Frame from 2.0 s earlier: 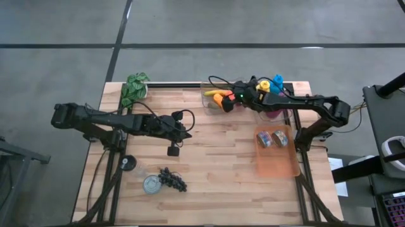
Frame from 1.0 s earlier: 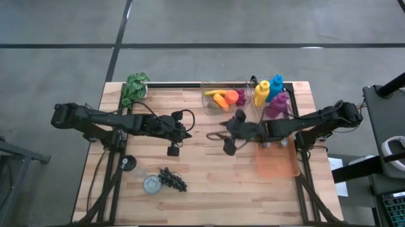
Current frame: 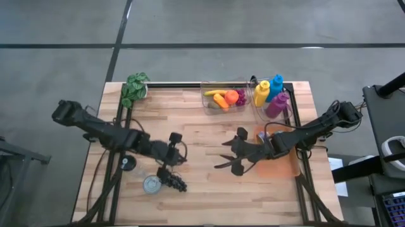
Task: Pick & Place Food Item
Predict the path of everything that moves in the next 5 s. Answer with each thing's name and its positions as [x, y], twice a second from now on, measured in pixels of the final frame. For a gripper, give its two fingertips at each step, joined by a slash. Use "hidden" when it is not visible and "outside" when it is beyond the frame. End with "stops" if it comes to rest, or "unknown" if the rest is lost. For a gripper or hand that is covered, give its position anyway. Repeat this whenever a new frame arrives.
black grape bunch: [172, 180] [172, 180] [172, 180] [172, 180] [172, 180] [172, 180] [172, 180] [172, 180] [172, 180] [176, 178] [182, 174]
robot's left gripper: [187, 160]/[187, 161] [178, 179]/[178, 179] [176, 181]/[176, 181] [178, 180]/[176, 184] [179, 182]/[176, 189] [180, 180]/[178, 185] [185, 180]/[183, 185] [184, 181]/[181, 185] [183, 180]/[181, 185] [181, 180]/[181, 180] [199, 171]/[199, 171]

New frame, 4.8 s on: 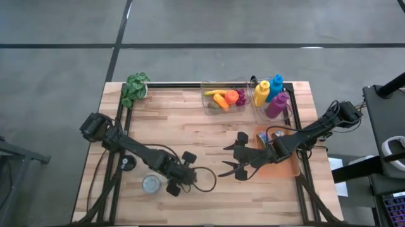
black grape bunch: [179, 176] [188, 171] [196, 165] [204, 160] [206, 158] [207, 155] stops
robot's left gripper: [191, 177]/[191, 177] [208, 165]/[208, 165] [214, 160]/[214, 160] [214, 157]/[214, 157] [215, 154]/[215, 154] [216, 154]/[216, 154] stops
robot's right gripper: [223, 162]/[224, 150] [223, 162]/[223, 151] [219, 165]/[219, 154] [216, 167]/[216, 157] [216, 167]/[216, 156] [216, 162]/[216, 152] [216, 162]/[216, 152] [215, 162]/[216, 152] [215, 163]/[215, 153] [215, 161]/[215, 155] [215, 158]/[215, 158]

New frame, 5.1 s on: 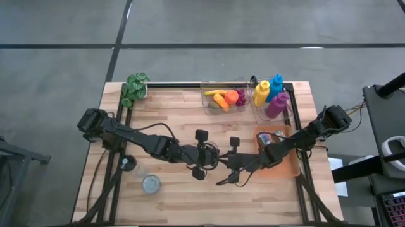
black grape bunch: [208, 154] [208, 154] [208, 154] [210, 138] [218, 104] [221, 88] [214, 90] [215, 91] [215, 91] [213, 93] [211, 96]
robot's left gripper: [218, 153]/[218, 153] [218, 152]/[218, 155] [217, 148]/[216, 156] [201, 141]/[200, 150] [191, 138]/[191, 147] stops
robot's right gripper: [215, 158]/[215, 158] [215, 158]/[215, 158] [215, 158]/[215, 158] [215, 147]/[215, 146] [224, 104]/[224, 104] [223, 91]/[223, 91] [213, 92]/[213, 92] [214, 92]/[214, 92] [213, 93]/[214, 91] [213, 95]/[216, 89] [213, 95]/[218, 88]

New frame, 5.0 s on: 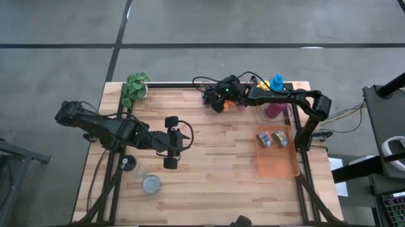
robot's left gripper: [190, 138]/[190, 147] [189, 139]/[189, 146] [183, 156]/[182, 162] [176, 170]/[174, 174] [166, 170]/[165, 174] [159, 173]/[159, 177] [143, 165]/[144, 168] [138, 165]/[138, 169] [135, 167]/[135, 174] [142, 157]/[143, 165] [142, 151]/[142, 160]
robot's right gripper: [213, 95]/[218, 88] [215, 95]/[220, 88] [223, 113]/[225, 109] [224, 129]/[224, 128] stops

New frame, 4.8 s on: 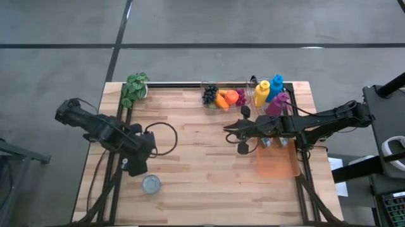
clear bottle with black cap: [134, 167] [134, 167] [134, 167] [134, 167] [135, 167] [135, 167] [135, 167] [136, 166] [137, 164] [146, 149] [162, 137]
robot's left gripper: [146, 150]/[147, 159] [133, 151]/[132, 160] [128, 156]/[126, 164] [129, 155]/[126, 164] [130, 156]/[127, 165] [130, 157]/[128, 165] [130, 159]/[129, 163] [131, 158]/[129, 162] [132, 156]/[131, 160] [138, 144]/[137, 148] [156, 127]/[155, 130]

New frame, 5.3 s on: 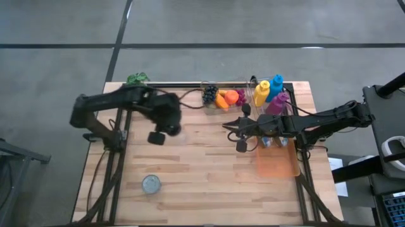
clear bottle with black cap: [177, 133] [194, 138] [194, 140] stops
robot's left gripper: [173, 125]/[172, 128] [192, 130]/[190, 133] [194, 133]/[192, 136] [195, 133]/[191, 138] [194, 128]/[190, 134] [186, 122]/[183, 128] [174, 123]/[172, 129] [166, 124]/[164, 129] stops
robot's right gripper: [223, 126]/[223, 125] [231, 124]/[231, 123] [233, 123]/[233, 122] [233, 123]/[233, 122] [233, 123]/[233, 122] [232, 124]/[233, 123] [219, 126]/[220, 123] [201, 131]/[202, 123] [191, 138]/[191, 129] stops

